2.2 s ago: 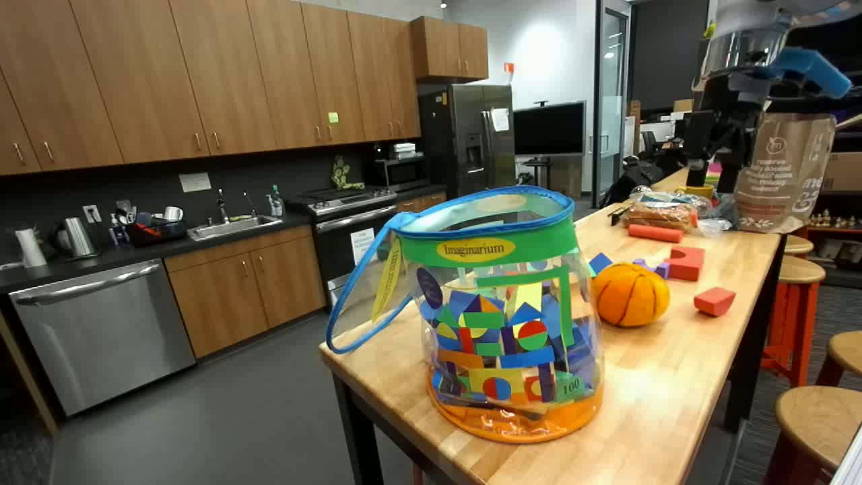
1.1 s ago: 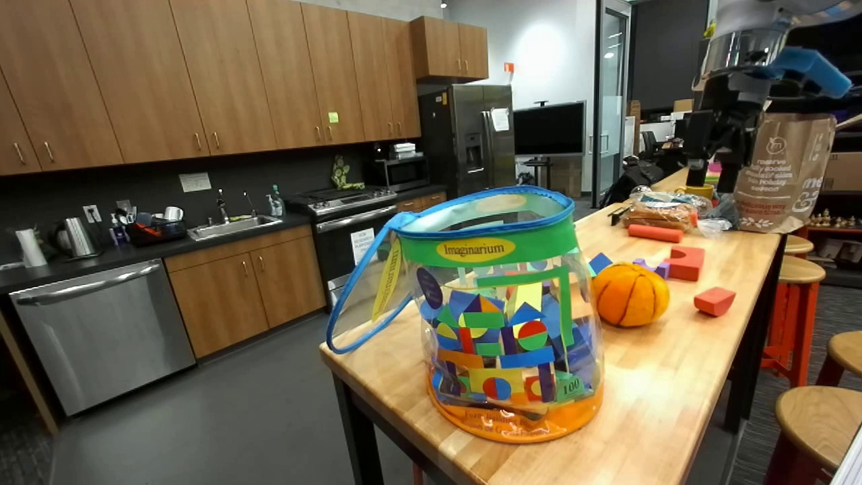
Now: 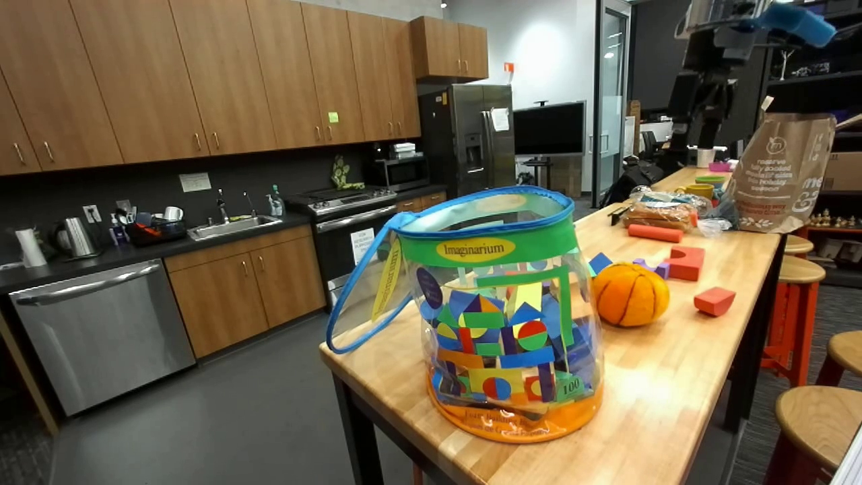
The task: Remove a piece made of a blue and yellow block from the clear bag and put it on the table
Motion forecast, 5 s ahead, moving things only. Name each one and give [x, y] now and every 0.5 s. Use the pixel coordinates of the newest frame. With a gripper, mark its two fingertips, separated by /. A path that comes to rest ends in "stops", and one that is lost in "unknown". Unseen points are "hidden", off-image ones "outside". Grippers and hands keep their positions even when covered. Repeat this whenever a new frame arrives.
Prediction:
gripper: [703, 151]/[678, 153] [653, 118]/[632, 128] [601, 115]/[586, 132] [548, 116]/[539, 141] [508, 154]/[498, 182] [508, 208]/[494, 233] [540, 223]/[524, 243] [547, 213]/[529, 231] [546, 214]/[528, 233] [531, 229]/[513, 247] [523, 252]/[507, 273]

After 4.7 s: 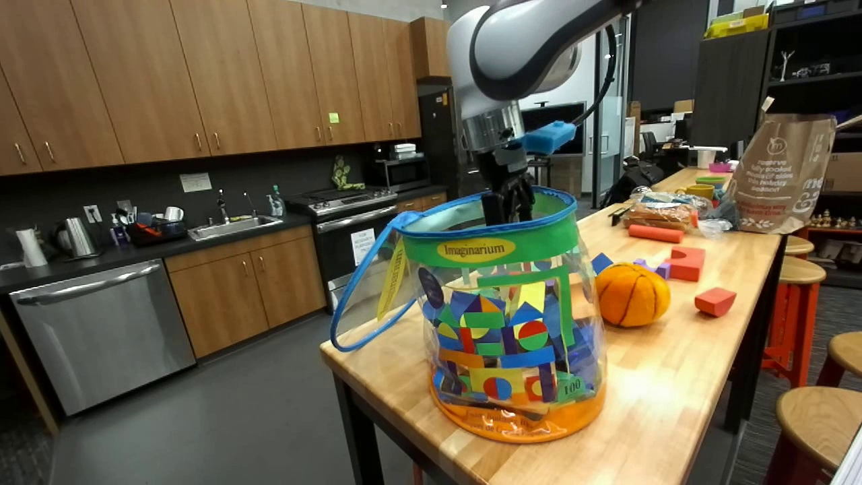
gripper: [529, 234]/[512, 254] [521, 266]/[506, 287] [518, 275]/[504, 297] [522, 265]/[505, 287] [525, 272]/[508, 293] [527, 276]/[512, 299] [527, 281]/[514, 303] [527, 285]/[521, 296] [519, 275]/[518, 275] [513, 232]/[513, 232] [518, 224]/[513, 230]

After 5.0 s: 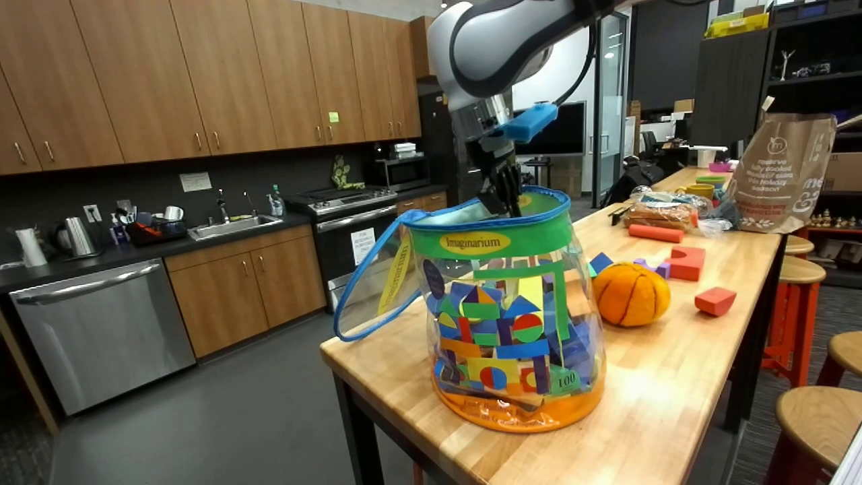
gripper: [518, 224]/[513, 230] [519, 224]/[509, 237] [517, 242]/[501, 264] [520, 276]/[505, 299] [531, 273]/[514, 297] [532, 275]/[514, 298] [529, 279]/[511, 302] [525, 287]/[515, 300] [514, 286]/[512, 288] [495, 237]/[494, 238] [481, 207]/[481, 207]

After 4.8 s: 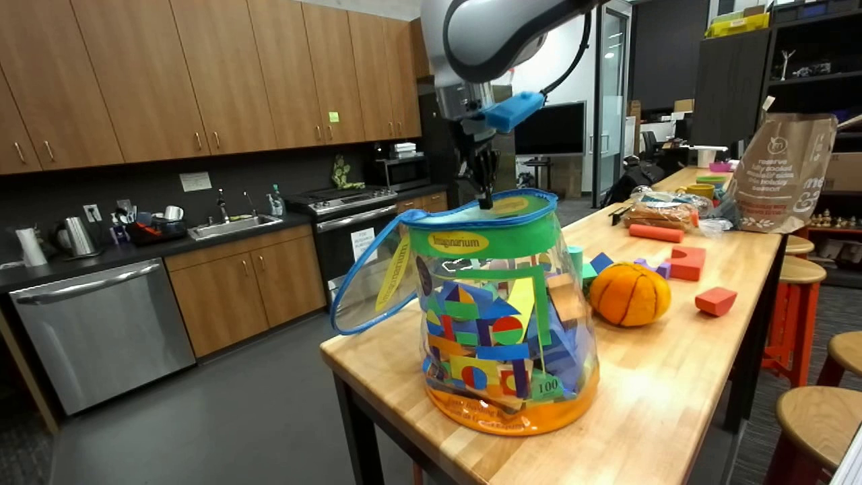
clear bag of toy blocks: [493, 310] [493, 310] [493, 310] [493, 310] [493, 310] [493, 310] [492, 310] [485, 311] [472, 310] stops
blue block with yellow cylinder: [475, 314] [475, 314] [475, 314] [475, 314] [475, 314] [475, 314] [474, 315] [464, 319] [448, 317] [441, 313] [437, 297]
gripper: [488, 210]/[487, 210] [488, 231]/[488, 231] [510, 255]/[504, 260] [519, 240]/[505, 255] [520, 215]/[500, 241] [502, 243]/[483, 267] [503, 280]/[485, 302] [477, 290]/[464, 310] [449, 286]/[437, 303] [442, 294]/[435, 304] [444, 289]/[438, 296]

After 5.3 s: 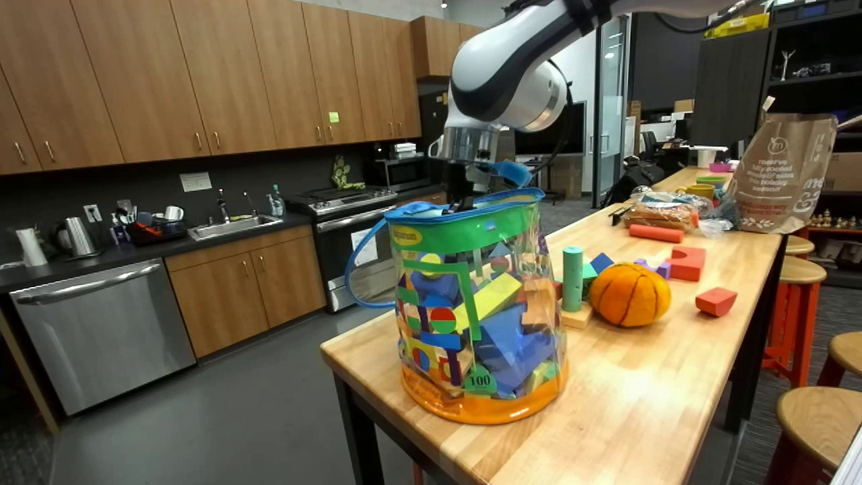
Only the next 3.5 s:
blue block with yellow cylinder: [436, 278] [459, 217] [464, 185] [487, 177] [522, 186] [560, 197] [601, 210] [622, 216]
gripper: [457, 266]/[451, 272] [480, 212]/[472, 219] [481, 178]/[471, 186] [504, 154]/[489, 160] [537, 171]/[521, 176] [578, 194]/[561, 197] [628, 213]/[611, 214] [645, 215]/[625, 215]

